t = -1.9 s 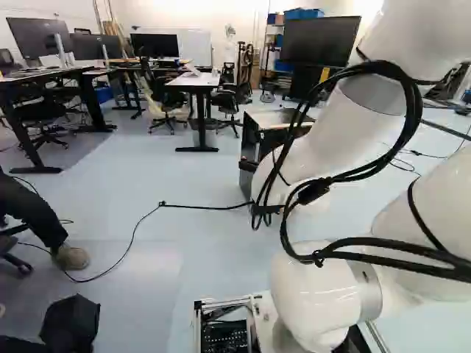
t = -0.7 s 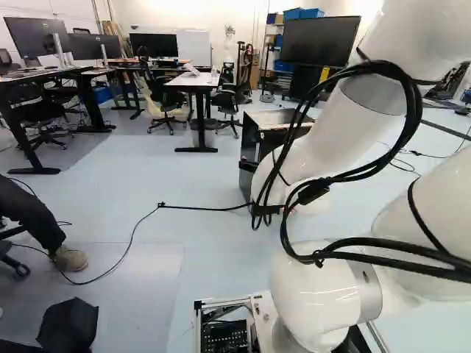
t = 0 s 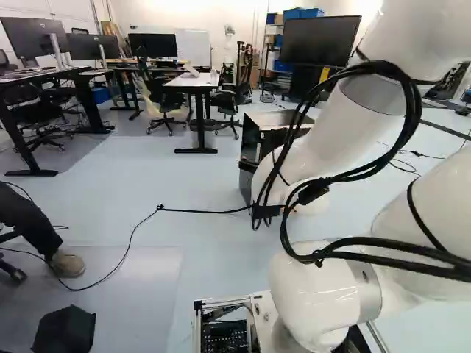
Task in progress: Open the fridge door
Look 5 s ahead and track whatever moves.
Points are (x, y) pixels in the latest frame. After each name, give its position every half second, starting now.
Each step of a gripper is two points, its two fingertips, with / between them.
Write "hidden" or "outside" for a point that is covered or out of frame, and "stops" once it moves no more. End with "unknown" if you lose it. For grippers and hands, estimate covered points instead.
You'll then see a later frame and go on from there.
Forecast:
black mini fridge door: (286, 172) (288, 175) (290, 178) (289, 182) (286, 185) stops
long black cable: (141, 222) (139, 227) (137, 231) (134, 237) (129, 244) stops
robot gripper: (313, 158)/(283, 151) (313, 158)/(283, 151) (313, 158)/(283, 151) (313, 158)/(283, 151) (313, 158)/(283, 151) (311, 157)/(282, 149) (307, 154)/(279, 147) (302, 152)/(273, 145) (292, 150)/(263, 143) (282, 149)/(255, 141) (277, 149)/(251, 142)

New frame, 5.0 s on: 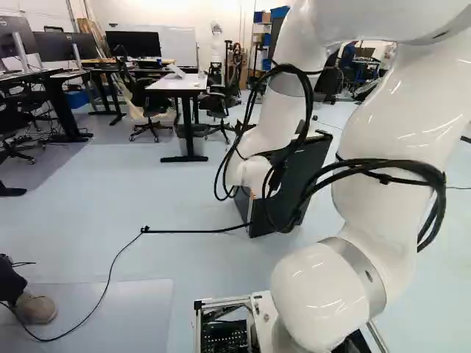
robot gripper: (277, 149)/(251, 142) (276, 152)/(251, 143) (277, 154)/(253, 146) (278, 157)/(255, 148) (281, 160)/(257, 150) (281, 159)/(258, 150) (282, 157)/(258, 148) (282, 155)/(257, 147) (281, 156)/(256, 147) (277, 156)/(255, 147) (273, 155)/(256, 149)

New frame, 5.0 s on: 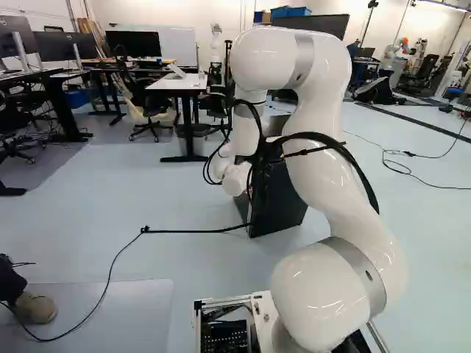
black mini fridge door: (285, 187) (285, 187) (288, 190) (292, 194) (297, 197) (303, 200) (310, 203) (313, 204) (316, 205) stops
long black cable: (127, 247) (127, 247) (127, 247) (127, 247) (128, 246) (131, 245) (135, 245) (137, 245) stops
robot gripper: (273, 155)/(256, 149) (269, 154)/(262, 150) (277, 159)/(269, 155) (285, 165)/(278, 161) (297, 171)/(289, 167) (309, 175)/(302, 170) (322, 178)/(314, 173) (328, 179)/(319, 174) (337, 185)/(318, 174) (342, 188)/(318, 174) (343, 188)/(317, 173)

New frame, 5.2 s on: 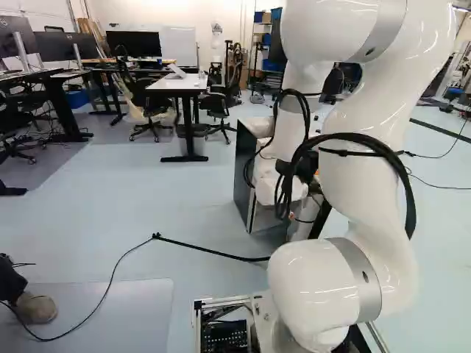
black mini fridge door: (318, 205) (323, 206) (330, 206) (337, 207) (343, 206) (348, 205) (352, 204) stops
long black cable: (140, 246) (141, 246) (146, 250) (152, 254) (158, 259) (165, 265) (169, 268) stops
robot gripper: (343, 188)/(317, 172) (353, 189)/(330, 169) (368, 193)/(348, 170) (383, 197)/(366, 171) (396, 200)/(381, 172) (410, 203)/(397, 173) (423, 204)/(411, 173) (421, 205)/(408, 174) (409, 204)/(397, 174) (394, 203)/(381, 173) (380, 201)/(367, 171)

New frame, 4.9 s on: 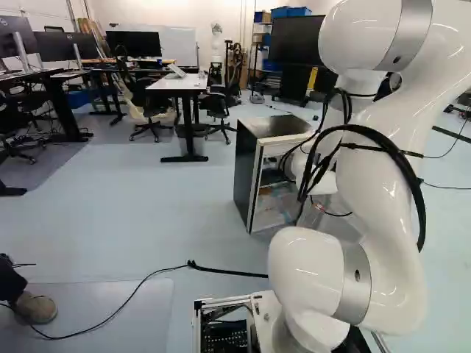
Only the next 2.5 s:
robot gripper: (383, 201)/(369, 171) (372, 200)/(358, 170) (365, 196)/(351, 167) (357, 191)/(341, 163) (339, 177)/(319, 154) (322, 163)/(296, 149)

